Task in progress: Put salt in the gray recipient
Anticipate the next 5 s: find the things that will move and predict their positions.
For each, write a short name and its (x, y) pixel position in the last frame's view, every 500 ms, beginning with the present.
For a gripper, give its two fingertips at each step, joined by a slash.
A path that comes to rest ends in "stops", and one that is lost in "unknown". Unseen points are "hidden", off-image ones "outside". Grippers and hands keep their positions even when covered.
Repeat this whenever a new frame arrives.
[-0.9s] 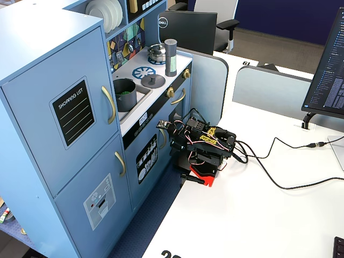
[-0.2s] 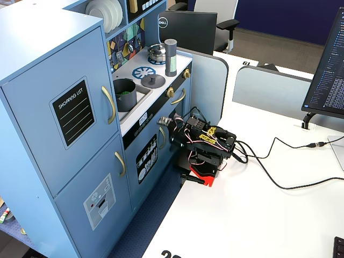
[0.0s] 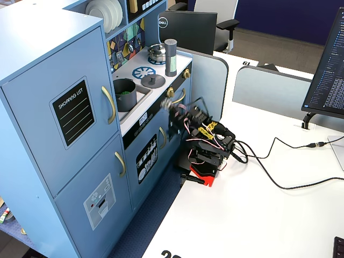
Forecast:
gray cylindrical salt shaker: (171, 58) (171, 58) (171, 58) (171, 58) (166, 53) (159, 46) (127, 63) (119, 72) (119, 76) stops
black robot gripper: (169, 140)/(171, 140) (176, 81)/(181, 82) (165, 66)/(180, 64) (159, 61)/(177, 58) (154, 51)/(171, 50) (151, 39)/(164, 43) (120, 54)/(127, 67) (110, 60)/(114, 77) (110, 65)/(114, 81) stops

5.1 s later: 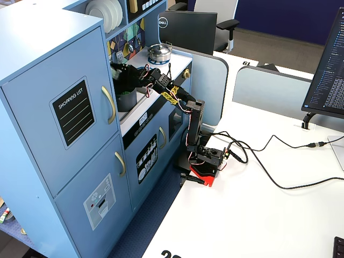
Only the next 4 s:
gray cylindrical salt shaker: (118, 75) (130, 50) (165, 39) (167, 51) (169, 54) (170, 57) stops
black robot gripper: (110, 64)/(113, 80) (127, 45)/(132, 54) (156, 37)/(170, 38) (159, 48)/(172, 48) (161, 52)/(174, 52) (161, 55)/(175, 54) (168, 67)/(177, 63) (169, 125)/(173, 124) (171, 151)/(173, 150)

